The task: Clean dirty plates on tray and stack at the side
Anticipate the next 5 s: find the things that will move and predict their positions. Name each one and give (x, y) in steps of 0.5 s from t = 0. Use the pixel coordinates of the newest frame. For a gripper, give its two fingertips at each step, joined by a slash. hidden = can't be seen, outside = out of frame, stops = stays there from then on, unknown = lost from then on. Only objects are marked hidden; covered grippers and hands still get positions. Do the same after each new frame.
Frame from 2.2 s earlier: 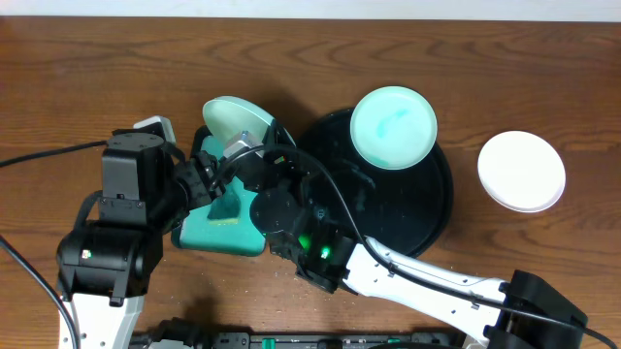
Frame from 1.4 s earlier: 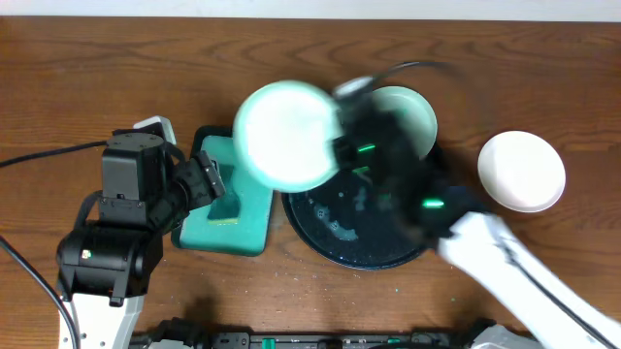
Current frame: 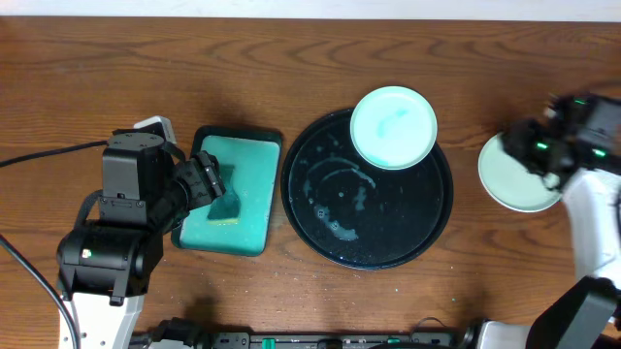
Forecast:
mint green plate: (393, 127) (392, 130) (376, 159) (357, 197) (358, 199) (358, 199) (358, 199) (357, 199) (354, 199) (349, 209) (349, 210)
green sponge: (223, 195) (223, 195) (223, 195) (223, 195) (224, 195) (226, 194) (230, 184) (257, 175) (284, 166) (355, 175) (357, 195)
robot's left gripper: (175, 173)/(215, 160) (175, 173)/(215, 160) (175, 173)/(215, 160) (176, 185)/(216, 172) (190, 187)/(219, 179) (226, 193)/(227, 193) (220, 177)/(222, 176) (262, 173)/(264, 173) (276, 170)/(278, 170) (355, 172)/(357, 172) (347, 198)/(349, 197)
robot's right gripper: (495, 130)/(506, 137) (426, 135)/(441, 137) (424, 155)/(424, 155) (398, 195)/(406, 194) (401, 171)/(413, 169) (392, 177)/(411, 177) (388, 193)/(396, 194) (383, 197)/(388, 197) (401, 197)/(410, 197) (390, 208)/(390, 208) (390, 208)/(390, 208)

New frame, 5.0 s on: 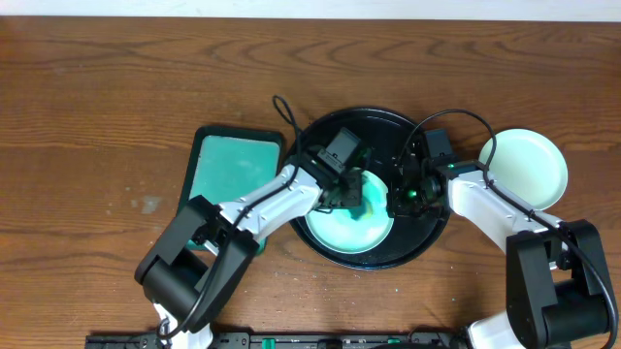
mint green plate: (349, 210) (349, 210) (350, 210) (349, 209) (344, 204) (348, 195) (353, 193) (353, 193) (353, 193) (343, 188) (291, 165)
green sponge: (357, 195) (324, 196) (344, 206) (345, 208) (319, 198) (331, 185) (356, 194) (340, 196) (273, 189) (218, 202) (216, 200)
round black tray: (367, 188) (367, 188) (367, 188) (367, 187) (366, 185) (373, 181) (378, 180) stops
robot's left gripper: (347, 198)/(349, 197) (315, 196)/(317, 196) (359, 200)/(360, 200) (356, 224)/(358, 224) (309, 200)/(311, 200) (334, 177)/(336, 177) (377, 202)/(378, 203) (365, 210)/(366, 211) (247, 162)/(249, 162) (206, 189)/(226, 183) (184, 170)/(217, 159)
robot's right gripper: (390, 208)/(390, 208) (390, 205)/(390, 205) (390, 203)/(390, 203) (390, 203)/(390, 203) (389, 203)/(389, 203) (389, 203)/(389, 203) (395, 201)/(395, 201) (395, 201)/(395, 201) (390, 198)/(397, 199) (393, 193)/(393, 193) (366, 140)/(366, 140)

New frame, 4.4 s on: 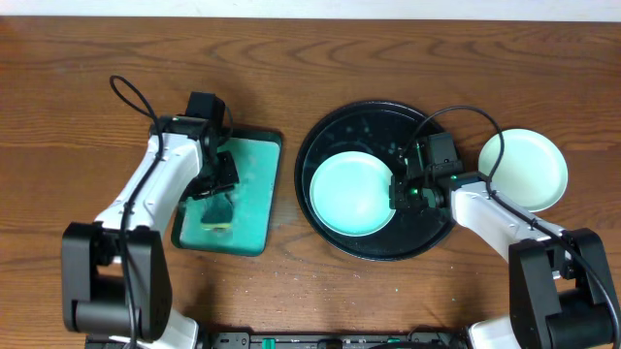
mint green plate: (353, 193) (302, 170) (250, 146) (224, 136) (233, 126) (234, 125) (235, 125) (240, 125) (272, 146) (382, 123) (525, 156)
robot's left gripper: (209, 191)/(224, 187) (189, 170)/(220, 160) (174, 172)/(216, 159) stops
robot's right gripper: (393, 193)/(393, 193) (382, 161)/(382, 161) (289, 119)/(289, 119) (264, 112)/(264, 112) (269, 111)/(269, 111) (270, 111)/(270, 111) (270, 111)/(270, 111) (272, 107)/(272, 107) (303, 121)/(303, 121) (452, 108)/(452, 108) (565, 187)/(565, 188)

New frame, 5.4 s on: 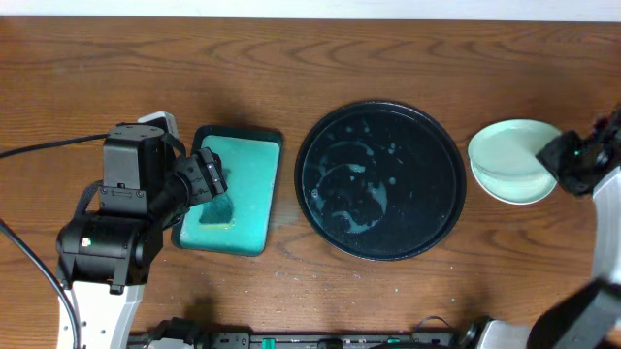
robot's right gripper: (544, 152)/(557, 168) (533, 134)/(555, 151) (421, 135)/(457, 145) (422, 129)/(460, 132) (422, 204)/(470, 184) (418, 209)/(467, 193) (422, 207)/(472, 193) (426, 202)/(479, 188) (425, 204)/(478, 190) stops

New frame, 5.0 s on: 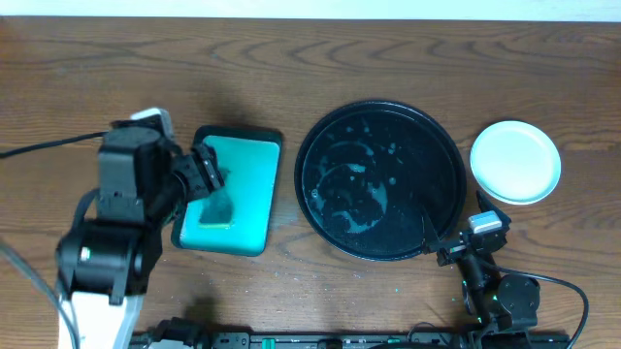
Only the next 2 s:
robot's left gripper: (170, 163)/(213, 151) (140, 175)/(185, 170) (147, 192)/(188, 186) (159, 202)/(198, 194) (159, 202)/(198, 194)

